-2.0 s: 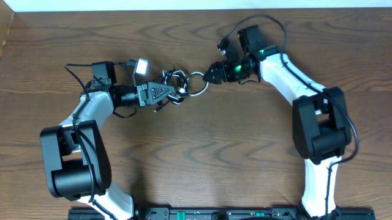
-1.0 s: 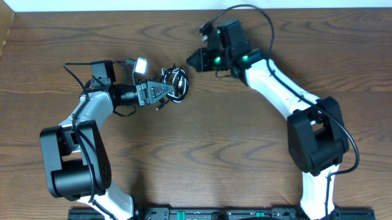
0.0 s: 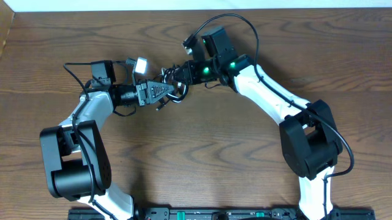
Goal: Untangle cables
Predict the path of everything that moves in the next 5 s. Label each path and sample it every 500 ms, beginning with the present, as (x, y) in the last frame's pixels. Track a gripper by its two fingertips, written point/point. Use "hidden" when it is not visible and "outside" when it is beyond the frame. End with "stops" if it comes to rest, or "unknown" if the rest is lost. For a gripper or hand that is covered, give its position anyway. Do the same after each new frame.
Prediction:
black cable: (173, 86) (172, 86) (172, 86) (171, 86) (170, 86) (181, 78) (182, 79) (181, 81) (177, 86) (174, 96) (173, 100)
white cable: (175, 84) (174, 84) (174, 84) (173, 85) (173, 84) (176, 80) (177, 81) (176, 81) (173, 84) (173, 92) (173, 93)
robot's left gripper: (172, 86)/(172, 87) (172, 86)/(172, 87) (172, 86)/(172, 87) (172, 86)/(172, 86) (172, 86)/(172, 86) (172, 86)/(172, 86) (172, 86)/(172, 87) (172, 86)/(172, 87) (169, 80)/(170, 80) (169, 80)/(169, 79) (169, 75)/(168, 74)
robot's right gripper: (174, 77)/(174, 77) (179, 64)/(179, 64) (178, 67)/(184, 67) (171, 72)/(175, 73) (182, 74)/(182, 74) (203, 58)/(203, 58) (206, 58)/(206, 58) (207, 66)/(208, 66) (192, 78)/(197, 69) (179, 95)/(180, 83) (171, 94)/(171, 94)

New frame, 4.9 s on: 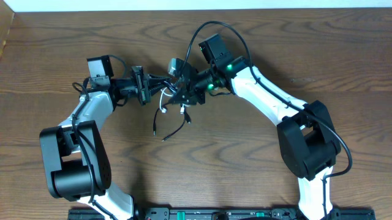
black cable: (173, 104) (173, 84) (192, 76) (191, 82) (189, 85) (188, 85) (186, 88) (177, 90) (169, 92) (175, 98) (183, 101)
white cable: (173, 98) (174, 73) (186, 71) (185, 75) (185, 77) (185, 79) (184, 81) (177, 85) (170, 89) (176, 91) (183, 95)
robot's left gripper: (169, 79)/(169, 78) (165, 64)/(164, 52) (171, 70)/(172, 68) (170, 83)/(177, 81) (184, 84)/(190, 86) (179, 83)/(187, 85) (185, 83)/(191, 85) (174, 84)/(174, 84) (150, 84)/(151, 83) (146, 79)/(150, 77) (137, 82)/(144, 76)
robot's right gripper: (170, 100)/(171, 94) (178, 66)/(178, 66) (189, 59)/(189, 59) (190, 65)/(190, 65) (187, 68)/(187, 68) (184, 70)/(184, 70) (180, 75)/(180, 75) (179, 74)/(179, 74) (178, 81)/(178, 81) (187, 89)/(187, 89) (188, 87)/(188, 87)

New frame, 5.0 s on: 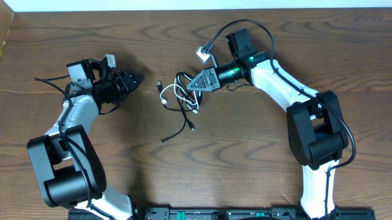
black cable: (183, 101) (182, 94) (181, 89) (183, 86) (185, 86) (185, 86) (184, 86) (183, 88) (183, 86) stops
white cable: (183, 95) (179, 88) (176, 84) (179, 81) (181, 81) (181, 81) (182, 82) (181, 83) (184, 80) (184, 78) (182, 77)
robot's left gripper: (137, 82)/(144, 76) (164, 80)/(164, 80) (158, 79)/(160, 77) (152, 84)/(156, 83) (150, 87)/(158, 89) (163, 89)/(165, 90) (171, 82)/(172, 83) (181, 73)/(181, 73) (191, 74)/(197, 72) (179, 70)/(188, 65) (159, 68)/(163, 61)
robot's right gripper: (188, 87)/(188, 87) (183, 78)/(183, 78) (183, 77)/(183, 77) (186, 74)/(186, 74) (188, 74)/(188, 74) (188, 74)/(188, 74) (188, 74)/(188, 74) stops

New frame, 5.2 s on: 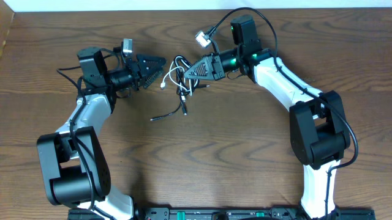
black cable: (184, 84) (179, 87) (175, 80) (171, 72) (178, 66) (185, 70) (188, 73) (190, 75) (190, 75) (190, 75) (197, 77)
white cable: (181, 77) (181, 82) (178, 75) (176, 69) (179, 66) (184, 72) (186, 76) (188, 78) (189, 78) (189, 78) (201, 79)
robot's left gripper: (162, 68)/(164, 61) (178, 70)/(176, 56) (180, 61)/(180, 60) (179, 60)/(179, 60) (184, 68)/(184, 69) (190, 83)/(190, 84) (194, 90)/(195, 91) stops
robot's right gripper: (185, 75)/(185, 75) (179, 79)/(179, 79) (176, 79)/(176, 79) (182, 76)/(182, 74) (202, 62)/(207, 68) (203, 65)/(209, 70) (197, 71)/(200, 74) (194, 73)/(199, 75) (184, 77)/(188, 79) (192, 75)/(192, 75) (218, 70)/(218, 70)

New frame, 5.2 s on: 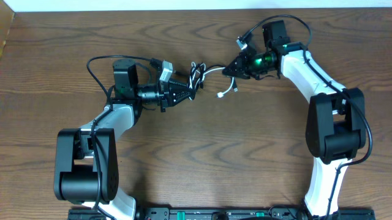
black cable: (200, 78) (194, 76) (188, 73) (182, 70) (181, 74) (181, 78) (178, 84) (174, 92) (169, 100) (174, 97) (181, 91)
white cable: (205, 79) (199, 73) (194, 68) (188, 62) (189, 69) (190, 77) (187, 84) (181, 92) (176, 100) (180, 98) (188, 94)
robot's left gripper: (194, 89)/(194, 90) (192, 78)/(192, 79) (183, 52)/(183, 52) (179, 47)/(179, 46) (184, 54)/(184, 53) (187, 65)/(188, 64) (187, 64)/(187, 63) (186, 65)/(186, 64) (180, 85)/(181, 84) (190, 81)/(202, 78) (165, 79)/(172, 77)
robot's right gripper: (224, 72)/(224, 72) (218, 78)/(218, 78) (206, 82)/(206, 81) (200, 82)/(215, 79) (210, 73)/(223, 74) (206, 77)/(209, 75) (204, 79)/(208, 76) (207, 80)/(214, 77) (227, 74)/(237, 73) (227, 78)/(239, 77) (212, 83)/(226, 79)

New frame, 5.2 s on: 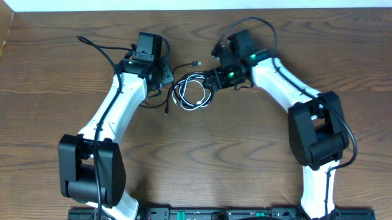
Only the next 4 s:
black cable: (184, 89) (185, 89) (185, 89) (182, 90) (178, 83) (176, 90) (175, 99) (172, 102) (170, 99)
white cable: (190, 92) (191, 92) (192, 92) (189, 93) (188, 86) (186, 90) (183, 98) stops
robot's left gripper: (158, 79)/(166, 75) (165, 82)/(177, 77) (174, 85)/(187, 81) (172, 81)/(178, 79) (150, 66)/(150, 66) (142, 104)/(143, 104) (138, 130)/(139, 129) (117, 129)/(133, 119) (144, 91)/(146, 90)
robot's right gripper: (203, 85)/(218, 81) (202, 82)/(215, 79) (209, 86)/(209, 86) (202, 90)/(202, 90) (208, 86)/(208, 86) (209, 87)/(210, 88) (201, 89)/(208, 90) (198, 76)/(209, 74) (198, 78)/(211, 74)

